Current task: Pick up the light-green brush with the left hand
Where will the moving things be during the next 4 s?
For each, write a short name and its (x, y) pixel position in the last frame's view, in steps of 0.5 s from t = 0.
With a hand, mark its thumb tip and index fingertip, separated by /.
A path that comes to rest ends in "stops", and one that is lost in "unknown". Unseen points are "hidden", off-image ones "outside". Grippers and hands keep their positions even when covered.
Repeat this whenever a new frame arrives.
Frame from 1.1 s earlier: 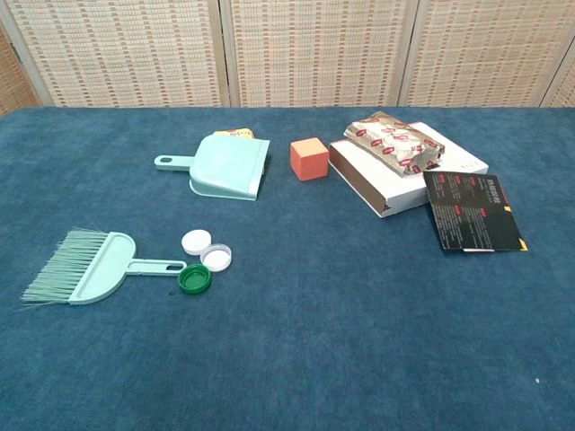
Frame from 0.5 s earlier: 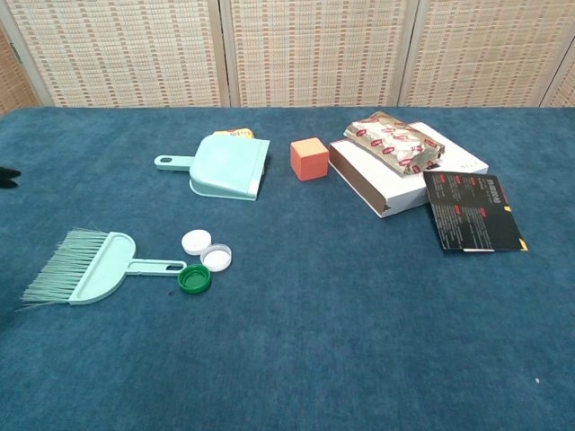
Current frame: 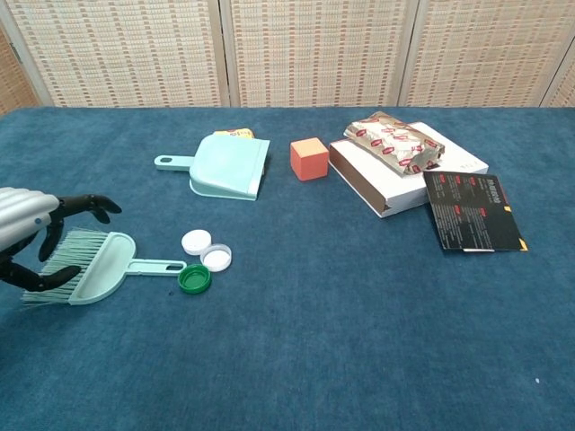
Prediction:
light-green brush: (97, 268) (96, 269) (95, 271) (103, 256) (133, 231) (170, 232) (241, 246) (287, 234) (145, 225)
white bottle cap: (196, 242) (196, 242) (196, 242) (196, 242) (196, 242) (196, 242) (258, 247) (299, 253) (305, 254)
translucent white bottle cap: (216, 258) (216, 258) (216, 258) (216, 258) (216, 258) (216, 258) (254, 268) (285, 278) (291, 280)
green bottle cap: (194, 279) (194, 279) (194, 279) (194, 279) (194, 279) (194, 279) (239, 294) (274, 305) (279, 307)
left robot hand: (79, 269)/(120, 211) (117, 280)/(148, 239) (132, 279)/(151, 253) (144, 249)/(153, 229) (165, 209)/(171, 188) (190, 201)/(196, 184) (263, 219)/(269, 199) (309, 212)/(317, 188) (176, 216)/(186, 191)

